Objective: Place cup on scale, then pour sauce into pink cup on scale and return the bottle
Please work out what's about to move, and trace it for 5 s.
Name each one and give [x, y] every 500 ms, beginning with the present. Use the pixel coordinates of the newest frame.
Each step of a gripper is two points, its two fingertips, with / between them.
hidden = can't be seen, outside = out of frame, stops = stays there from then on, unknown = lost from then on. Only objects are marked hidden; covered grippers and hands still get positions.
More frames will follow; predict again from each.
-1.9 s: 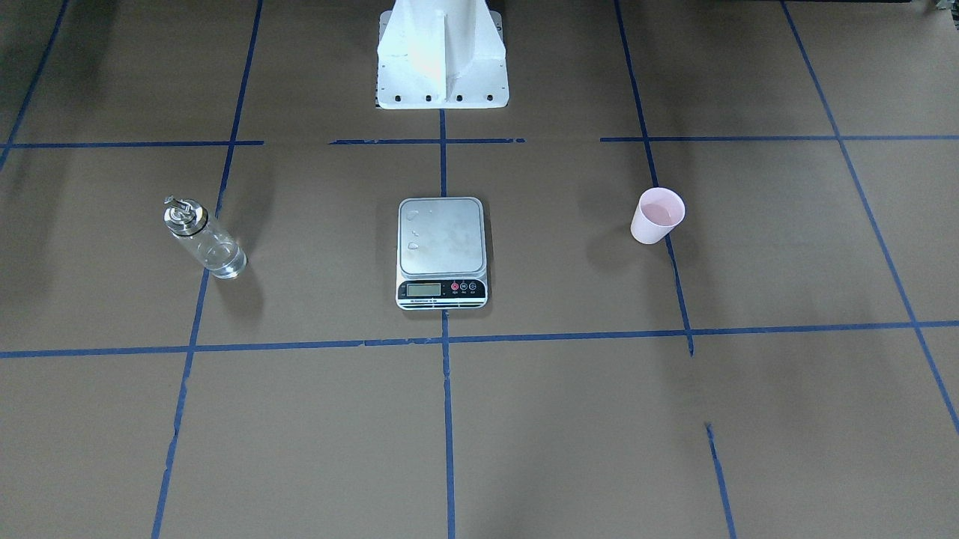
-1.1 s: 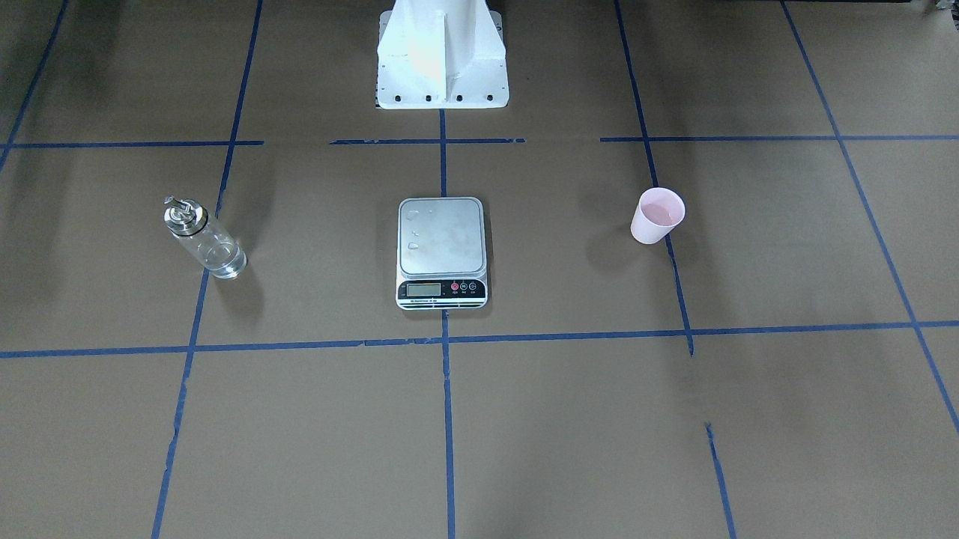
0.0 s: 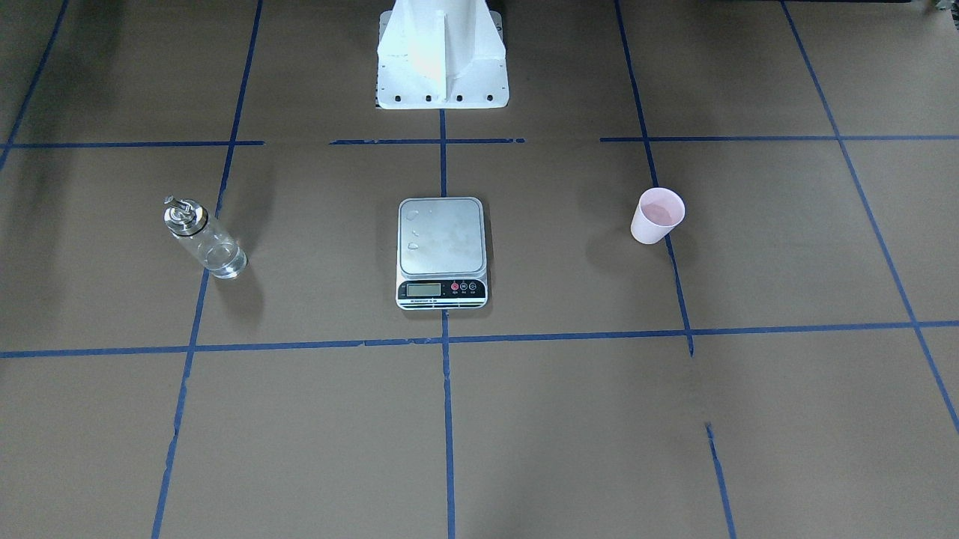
pink cup: [656, 216] [656, 216] [656, 216] [656, 216] [656, 216] [656, 216] [654, 213] [622, 210] [557, 208] [497, 210] [446, 221]
robot's left gripper: outside outside/[908, 221] [820, 251]/[766, 234] [756, 217]/[712, 213] [698, 207]/[668, 207] [702, 209]/[672, 211] [688, 206]/[666, 206] [671, 203]/[670, 203] [608, 203]/[607, 203] [509, 205]/[508, 205] [469, 213]/[467, 213]

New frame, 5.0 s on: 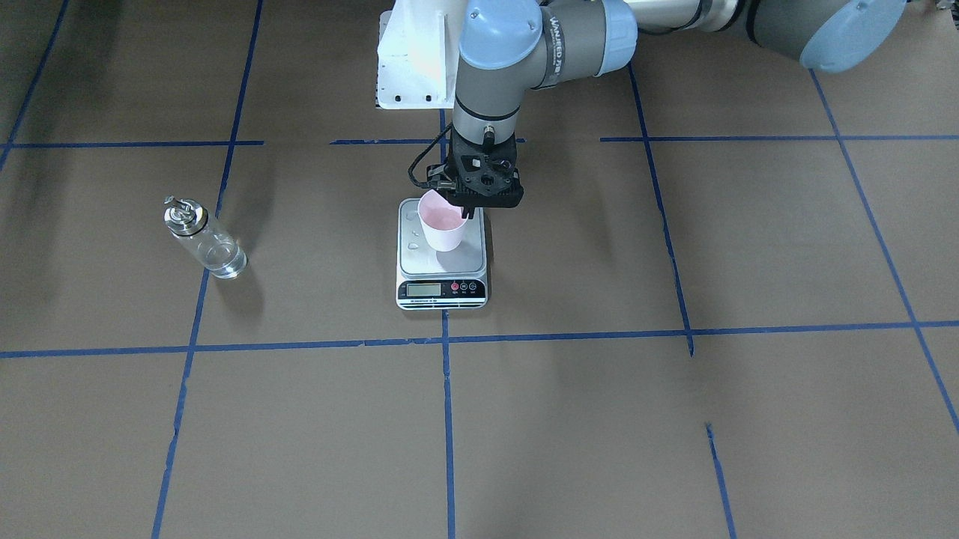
robot's left gripper: [468, 213]/[467, 213] [466, 209]/[465, 209] [475, 210]/[461, 209] [533, 196]/[486, 189] [729, 202]/[663, 187] outside outside outside outside outside outside
robot's right gripper: outside outside outside outside outside outside [98, 171]/[38, 188] [188, 148]/[130, 159] [222, 158]/[162, 165] [223, 197]/[165, 202] [218, 211]/[160, 214]

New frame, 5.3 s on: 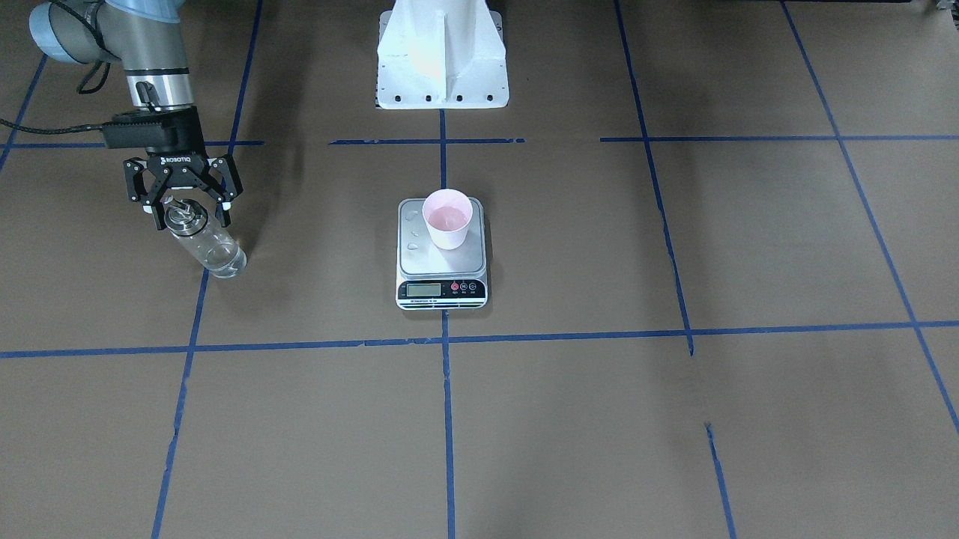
clear glass bottle with metal spout: [207, 240] [207, 240] [207, 240] [209, 238] [214, 234] [218, 231] [255, 222] [299, 213] [340, 206] [356, 227] [356, 234]
robot's right gripper: [225, 225]/[167, 228] [229, 238]/[171, 240] [234, 249]/[177, 250] [234, 253]/[183, 254] [232, 246]/[189, 248] [244, 244]/[198, 250] [259, 250]/[211, 256] [333, 228]/[296, 222] [356, 228]/[336, 217] [362, 246]/[354, 234] [350, 256]/[348, 241]

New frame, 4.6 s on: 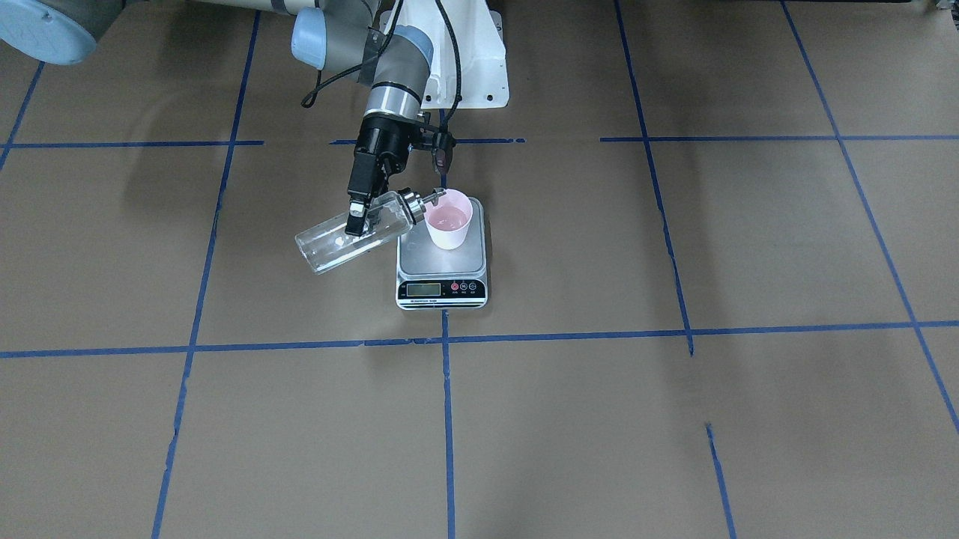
robot's right gripper: [359, 251]/[352, 237] [348, 256]/[349, 240] [344, 256]/[346, 239] [341, 256]/[345, 237] [340, 256]/[344, 237] [340, 256]/[344, 237] [339, 256]/[344, 237] [339, 256]/[344, 237] [340, 256]/[344, 237] [341, 256]/[344, 237] [353, 256]/[347, 241]

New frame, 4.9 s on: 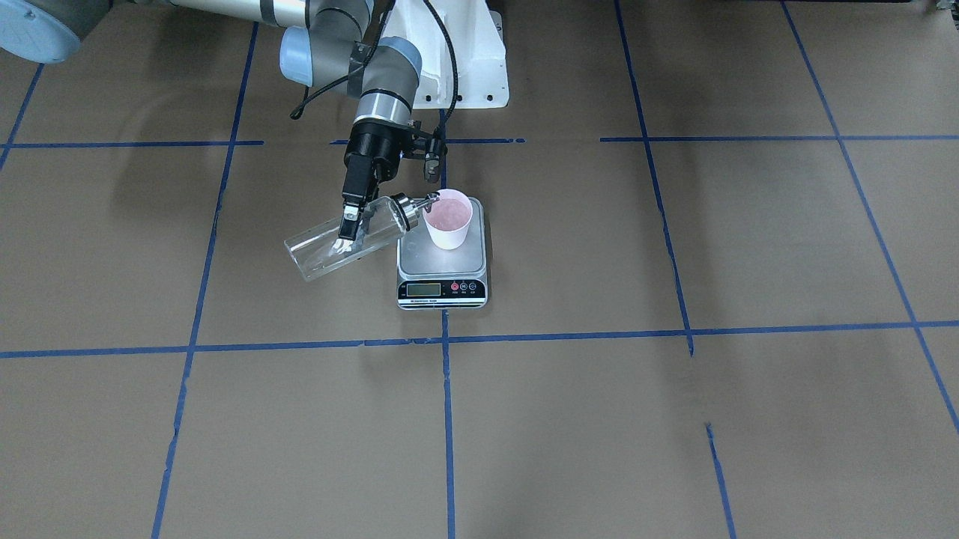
clear glass bottle with metal spout: [354, 237] [354, 234] [348, 228] [341, 222] [313, 219] [260, 221] [229, 226] [215, 234] [207, 237] [203, 237] [200, 238]
robot's right gripper: [351, 256]/[346, 240] [359, 252]/[344, 241] [366, 245]/[339, 239] [359, 245]/[319, 244] [348, 232]/[302, 232] [294, 231]/[251, 231] [247, 247]/[208, 248] [228, 252]/[189, 251] [222, 252]/[182, 251] [226, 251]/[186, 251] [234, 246]/[177, 246]

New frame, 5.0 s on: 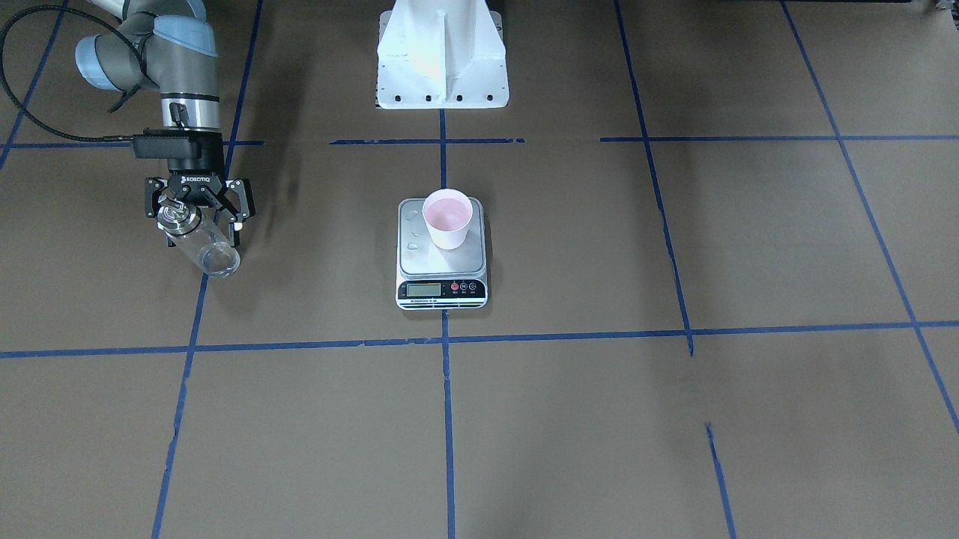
robot's right gripper: [233, 246]/[177, 246] [227, 242]/[171, 242] [225, 216]/[169, 218] [210, 194]/[153, 198] [119, 203]/[52, 211] outside outside outside outside outside outside

